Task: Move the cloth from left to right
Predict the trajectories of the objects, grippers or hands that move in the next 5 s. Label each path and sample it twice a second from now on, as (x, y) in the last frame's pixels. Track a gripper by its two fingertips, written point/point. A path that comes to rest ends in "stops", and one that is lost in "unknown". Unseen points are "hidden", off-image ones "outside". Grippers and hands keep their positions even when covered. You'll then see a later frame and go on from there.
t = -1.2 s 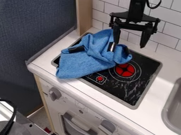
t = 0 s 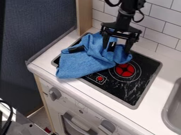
blue cloth: (92, 55) (92, 55) (94, 57) (107, 59) (125, 64) (140, 70) (150, 74) (150, 76) stops
black gripper: (104, 48)/(126, 53) (105, 53)/(117, 55) (112, 56)/(119, 56) (137, 56)/(144, 56) (165, 61)/(170, 61) (180, 70)/(180, 70) outside outside outside outside (137, 54)/(159, 55)

